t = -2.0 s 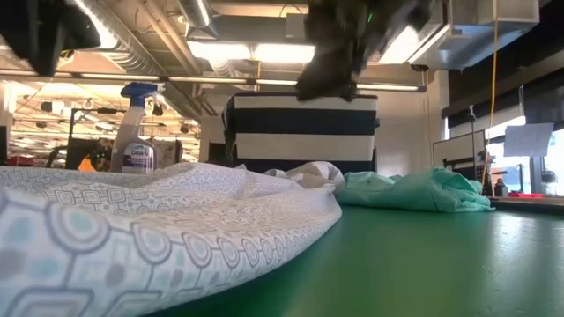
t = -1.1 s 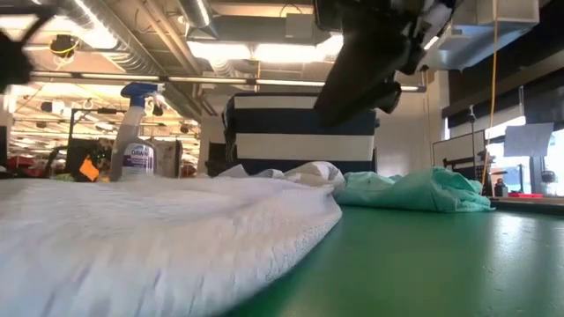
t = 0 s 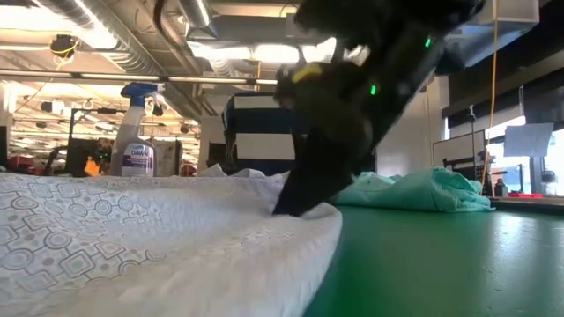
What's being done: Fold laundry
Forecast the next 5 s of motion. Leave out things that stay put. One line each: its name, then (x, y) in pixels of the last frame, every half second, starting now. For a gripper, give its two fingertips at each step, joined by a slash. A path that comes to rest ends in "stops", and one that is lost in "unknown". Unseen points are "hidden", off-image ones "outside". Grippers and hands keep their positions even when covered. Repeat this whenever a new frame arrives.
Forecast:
white patterned cloth: (167, 227) (282, 218) (282, 224) (282, 227) (282, 231) (282, 234) (282, 236) (278, 241) (281, 172) (286, 129) (283, 122)
robot's left gripper: outside outside (17, 14)/outside (166, 43)/outside (83, 260)/outside (36, 295)/outside outside outside outside outside outside
robot's right gripper: (275, 217)/(288, 214) (344, 211)/(340, 205) (426, 60)/(398, 87) outside outside outside outside/(543, 273) outside outside outside outside

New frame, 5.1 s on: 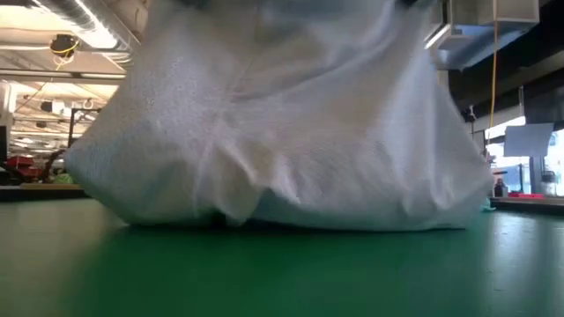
white patterned cloth: (282, 122) (278, 150) (275, 174) (273, 186) (273, 188) (273, 188) (273, 188) (273, 189) (271, 190) (267, 192) (268, 198)
robot's left gripper: outside (214, 67)/(214, 67) (219, 121)/(219, 121) (214, 134)/(218, 134) (230, 112)/(229, 103) (175, 136)/(172, 121) (185, 165)/(187, 154) (179, 188)/(178, 180) (157, 173)/(156, 173) (125, 179)/(124, 178) (188, 100)/(185, 94)
robot's right gripper: (406, 4)/(406, 5) (351, 73)/(351, 73) (334, 133)/(334, 133) (329, 146)/(335, 146) (317, 120)/(320, 130) (341, 173)/(340, 181) (347, 189)/(346, 194) (337, 191)/(337, 194) (363, 214)/(360, 214) (367, 217)/(365, 216) (329, 162)/(329, 164)

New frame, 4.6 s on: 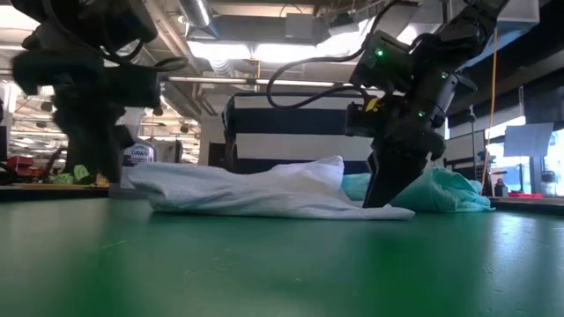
white patterned cloth: (266, 192) (269, 199) (271, 206) (273, 211) (275, 210) (284, 209) (298, 208) (298, 208) (298, 208) (298, 208) (311, 210)
robot's left gripper: (112, 182)/(109, 179) (214, 96)/(213, 90) (168, 214)/(166, 212) (110, 144)/(107, 139) (234, 48)/(234, 43) (225, 172)/(228, 171) (217, 173)/(219, 173) (251, 59)/(249, 42) outside (241, 115)/(206, 94) (219, 239)/(195, 270)
robot's right gripper: (368, 216)/(366, 216) (317, 161)/(318, 163) (332, 218)/(331, 219) (433, 222)/(412, 218) (382, 103)/(377, 102) (334, 174)/(337, 174) (333, 167)/(336, 168) (374, 40)/(369, 54) outside outside/(486, 58) (543, 177)/(467, 170)

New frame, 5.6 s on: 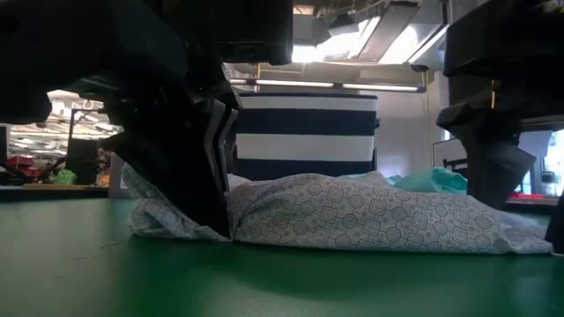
white patterned cloth: (330, 213) (311, 179) (281, 128) (267, 136) (252, 158) (237, 181) (226, 187) (218, 190) (209, 193) (209, 196) (211, 199)
robot's left gripper: (216, 252)/(215, 254) (194, 246)/(192, 248) outside outside (189, 91)/(188, 90) (174, 135)/(171, 135) (230, 37)/(234, 19) (163, 195)/(161, 191) (181, 118)/(176, 96) (101, 226)/(73, 223) (168, 79)/(155, 50)
robot's right gripper: (562, 284)/(478, 245) (546, 268)/(540, 265) outside outside (379, 99)/(378, 99) (337, 129)/(342, 134) (302, 77)/(305, 92) (279, 182)/(285, 188) (280, 90)/(280, 110) (321, 190)/(301, 196) (350, 97)/(331, 115)

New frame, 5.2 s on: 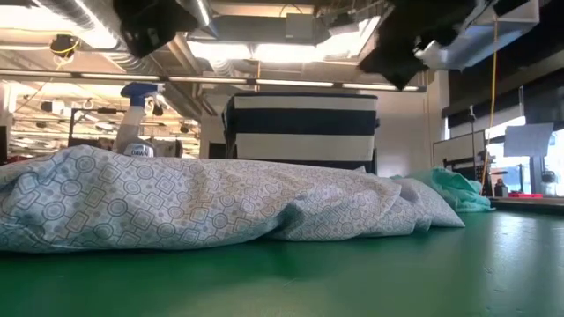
white patterned cloth: (211, 201) (211, 201) (211, 201) (211, 201) (220, 203) (242, 204) (264, 205) (278, 206) (279, 205) (271, 203) (266, 203)
robot's left gripper: (199, 27)/outside (226, 140)/(237, 116) (212, 223)/(214, 208) (219, 217)/(219, 213) (225, 216)/(224, 213) (228, 216)/(228, 213) (246, 196)/(249, 182) (262, 180)/(265, 159) (261, 191)/(264, 176) stops
robot's right gripper: (383, 37)/(364, 70) (536, 14)/(489, 77) outside/(528, 145) (438, 129)/(476, 205) (305, 182)/(346, 246) (331, 246)/(377, 290) (489, 191)/(509, 218) (436, 105)/(517, 188) (370, 192)/(453, 269) (332, 190)/(391, 253) (324, 202)/(356, 244)

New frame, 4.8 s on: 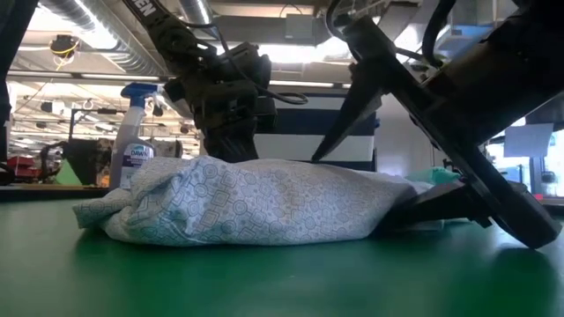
white patterned cloth: (266, 203) (265, 203) (263, 203) (287, 203) (347, 203) (372, 203) (357, 203) (349, 203) stops
robot's left gripper: (259, 194)/(262, 180) (258, 181)/(261, 161) (256, 216)/(260, 193) (268, 211)/(267, 196) (295, 188)/(295, 186) (294, 187)/(299, 164) (298, 200)/(309, 178) (302, 193)/(310, 172) (296, 187)/(304, 167) (282, 205)/(299, 176) (288, 191)/(301, 144)
robot's right gripper: (318, 193)/(366, 255) (337, 219)/(341, 225) (336, 220)/(343, 228) (341, 224)/(348, 231) (414, 202)/(420, 204) (414, 207)/(419, 209) (422, 218)/(428, 220) stops

